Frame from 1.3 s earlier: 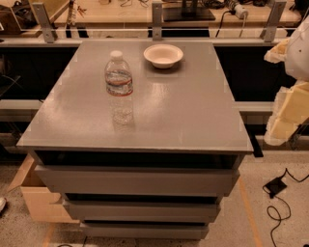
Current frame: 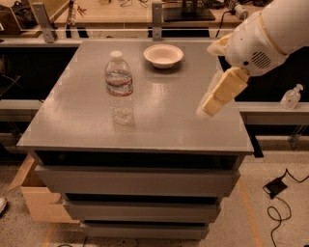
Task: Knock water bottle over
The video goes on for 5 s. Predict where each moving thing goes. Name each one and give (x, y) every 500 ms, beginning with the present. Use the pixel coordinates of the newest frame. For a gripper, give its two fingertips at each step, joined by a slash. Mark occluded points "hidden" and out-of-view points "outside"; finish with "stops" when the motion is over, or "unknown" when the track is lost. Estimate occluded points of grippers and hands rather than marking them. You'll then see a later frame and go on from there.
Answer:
clear plastic water bottle: (120, 89) (120, 89) (120, 89) (120, 89) (120, 89) (120, 89) (120, 89) (120, 89) (120, 89) (122, 86) (125, 82)
robot gripper with yellow fingers: (201, 115)/(209, 50) (200, 115)/(208, 49) (185, 115)/(197, 53) (163, 115)/(179, 58) (143, 113)/(161, 60) (126, 110)/(148, 61) (114, 108)/(136, 60) (105, 107)/(126, 59) (98, 102)/(118, 62) (103, 95)/(119, 63) (108, 87)/(120, 64)

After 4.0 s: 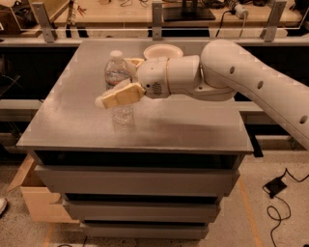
clear plastic water bottle: (120, 89) (122, 86) (125, 82) (128, 80) (133, 79) (130, 89) (127, 96) (127, 96) (127, 97) (129, 101) (134, 107)
robot gripper with yellow fingers: (98, 102)/(118, 62) (103, 95)/(119, 63) (108, 87)/(120, 64) (113, 83)/(121, 65) (118, 85)/(123, 68) (119, 98)/(121, 81) (121, 110)/(121, 92) (121, 114)/(121, 90) (122, 117)/(121, 89) (124, 121)/(122, 85) (129, 124)/(126, 81)

